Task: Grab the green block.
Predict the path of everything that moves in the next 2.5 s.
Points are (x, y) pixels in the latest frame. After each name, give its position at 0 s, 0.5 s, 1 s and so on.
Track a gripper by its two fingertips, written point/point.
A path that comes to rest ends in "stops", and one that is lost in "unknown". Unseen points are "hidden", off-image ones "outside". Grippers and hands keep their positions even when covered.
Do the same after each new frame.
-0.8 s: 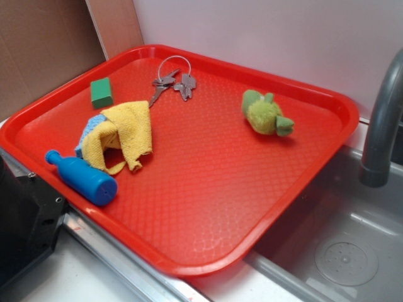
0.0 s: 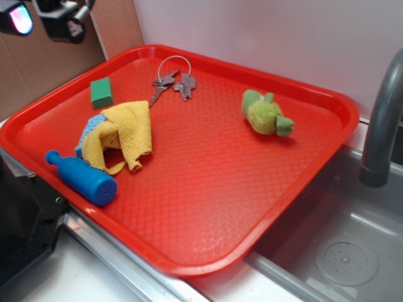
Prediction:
green block: (101, 93) (101, 93) (103, 92) (107, 90) (101, 64) (82, 13)
robot's right gripper: (26, 38)/(68, 43) (49, 69)/(91, 63) (76, 97)/(115, 90) (93, 97)/(130, 91) (98, 66)/(125, 67) (90, 13)/(113, 19)

